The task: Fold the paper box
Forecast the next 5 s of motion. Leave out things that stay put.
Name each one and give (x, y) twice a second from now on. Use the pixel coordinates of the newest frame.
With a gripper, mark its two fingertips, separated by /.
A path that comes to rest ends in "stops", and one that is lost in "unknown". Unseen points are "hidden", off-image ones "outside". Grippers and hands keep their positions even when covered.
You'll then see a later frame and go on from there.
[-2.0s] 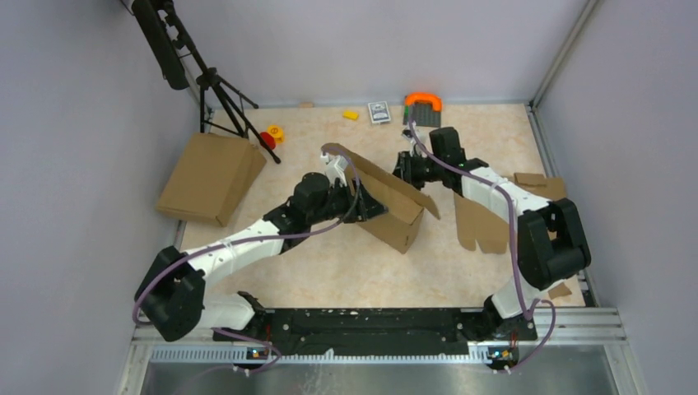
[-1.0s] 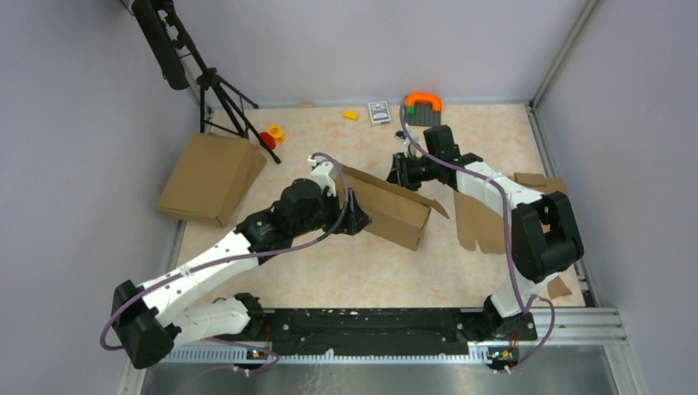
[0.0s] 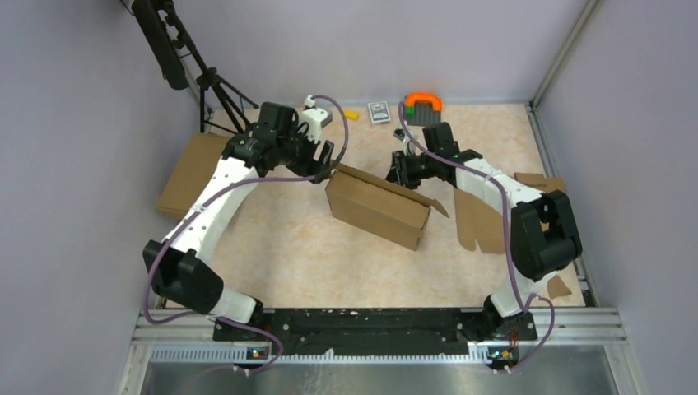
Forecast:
robot's left gripper: (309, 162)/(330, 175) (320, 162)/(335, 173) (327, 167)/(328, 168) (331, 172)/(331, 172) (331, 174)/(331, 174) (331, 175)/(331, 175) (331, 178)/(331, 178) (333, 180)/(333, 180) stops
robot's right gripper: (379, 192)/(381, 191) (379, 192)/(381, 191) (379, 192)/(381, 192) (379, 192)/(381, 192) (379, 192)/(381, 191) (379, 180)/(387, 178) (407, 158)/(435, 153) (385, 203)/(406, 185) (359, 224)/(370, 207) (368, 228)/(379, 213) (378, 214)/(383, 207)

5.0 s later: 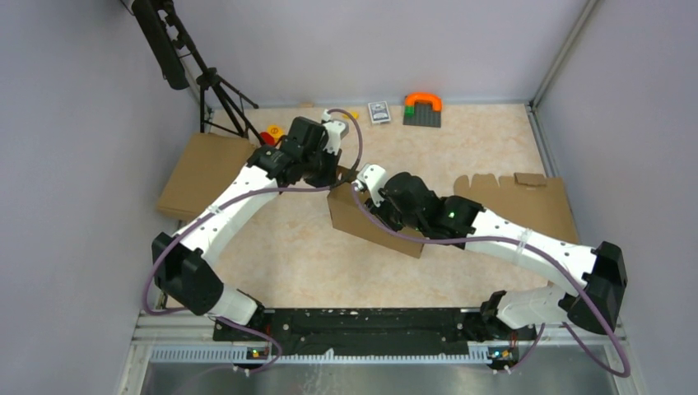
robot's left gripper: (335, 183)/(335, 183) (333, 188)/(333, 188) (334, 189)/(334, 189) (332, 188)/(332, 188) (332, 188)/(332, 188) (327, 189)/(336, 192) (315, 193)/(335, 199) (308, 190)/(327, 195) (311, 180)/(320, 182) (320, 182)/(320, 182) (319, 187)/(319, 187)
robot's right gripper: (378, 213)/(383, 207) (380, 211)/(383, 207) (373, 213)/(380, 204) (360, 207)/(366, 200) (360, 206)/(365, 201) (356, 209)/(361, 203) stops

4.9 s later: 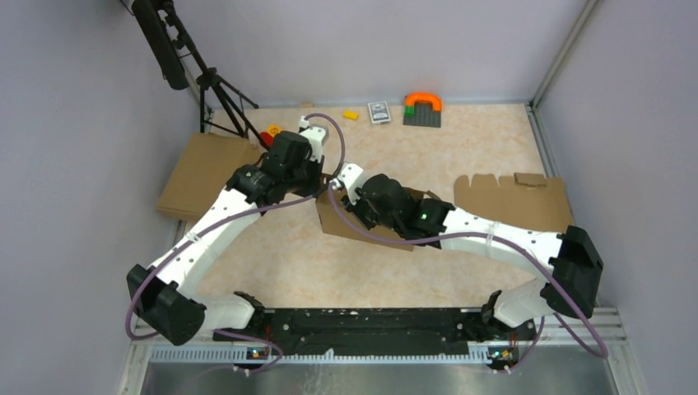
robot's left gripper: (320, 186)/(320, 186) (318, 189)/(318, 189) (317, 189)/(317, 189) (316, 190)/(316, 190) (316, 190)/(316, 190) (316, 190)/(316, 190) (313, 189)/(320, 192) (302, 186)/(318, 190) (302, 190)/(315, 193) (311, 191)/(311, 191) (312, 191)/(312, 191)
robot's right gripper: (352, 208)/(356, 203) (349, 216)/(359, 203) (393, 197)/(408, 186) (423, 192)/(444, 182) (427, 197)/(440, 190) (426, 196)/(427, 196) (420, 196)/(421, 195) (419, 196)/(420, 196) (417, 193)/(418, 193) (414, 194)/(416, 193) (412, 198)/(421, 196)

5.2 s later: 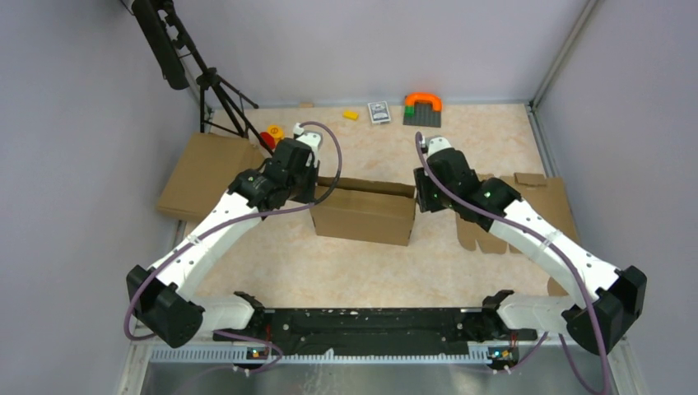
robot's right gripper: (419, 198)/(428, 195) (419, 192)/(426, 189) (424, 196)/(430, 193) (423, 195)/(430, 192) (426, 193)/(426, 193) (419, 188)/(419, 188) stops

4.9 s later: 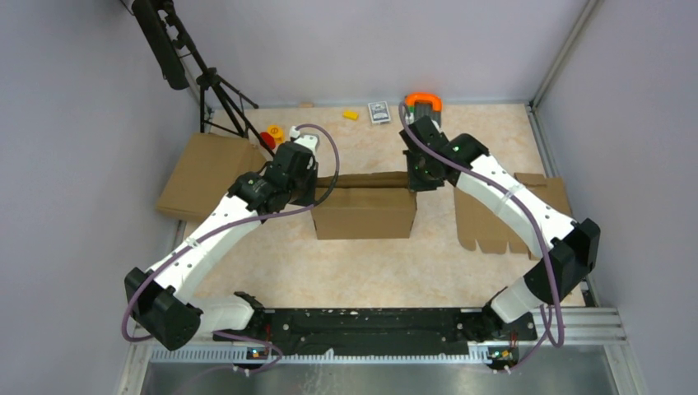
robot's right gripper: (415, 188)/(415, 188) (418, 189)/(418, 189) (418, 191)/(418, 191) (419, 195)/(419, 195) (417, 194)/(417, 194) (418, 196)/(418, 196) (419, 197)/(419, 197) (421, 197)/(421, 197) stops

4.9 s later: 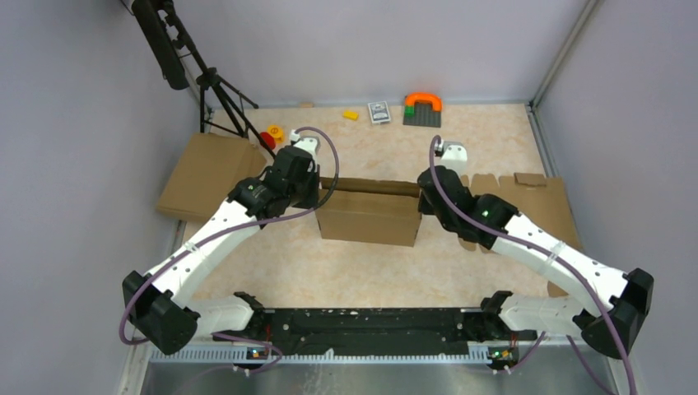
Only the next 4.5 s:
robot's left gripper: (318, 197)/(318, 197) (318, 197)/(318, 197) (318, 197)/(318, 197) (319, 198)/(319, 198) (319, 198)/(319, 198) (318, 198)/(321, 198) (310, 202)/(322, 204) (321, 215)/(321, 215) (356, 231)/(356, 231) (362, 222)/(362, 222)
robot's right gripper: (425, 193)/(425, 193) (425, 197)/(425, 197) (424, 201)/(424, 201) (423, 208)/(429, 208) (412, 192)/(433, 186) (375, 165)/(392, 157) (366, 176)/(380, 167) (367, 185)/(375, 179) (366, 190)/(374, 182) (365, 195)/(374, 186)

